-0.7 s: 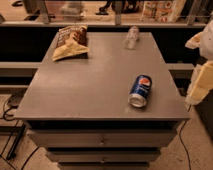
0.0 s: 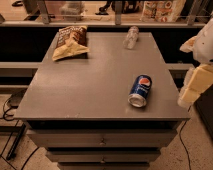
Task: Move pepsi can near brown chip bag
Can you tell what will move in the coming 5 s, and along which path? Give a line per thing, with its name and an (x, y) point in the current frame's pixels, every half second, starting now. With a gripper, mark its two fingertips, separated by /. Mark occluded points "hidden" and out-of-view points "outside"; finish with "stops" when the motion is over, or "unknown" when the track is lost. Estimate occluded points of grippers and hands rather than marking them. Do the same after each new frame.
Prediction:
blue pepsi can: (140, 91) (140, 91) (140, 91) (140, 91) (140, 91) (137, 87) (135, 74) (132, 57) (127, 54) (117, 54) (102, 49)
robot gripper: (183, 104)/(181, 49) (167, 103)/(170, 55) (151, 103)/(158, 61) (139, 103)/(149, 67) (136, 106)/(145, 75) (134, 101)/(142, 74) (133, 88)/(139, 62) (131, 71)/(137, 44) (125, 68)/(133, 40) (115, 67)/(124, 41) (100, 61)/(109, 38)

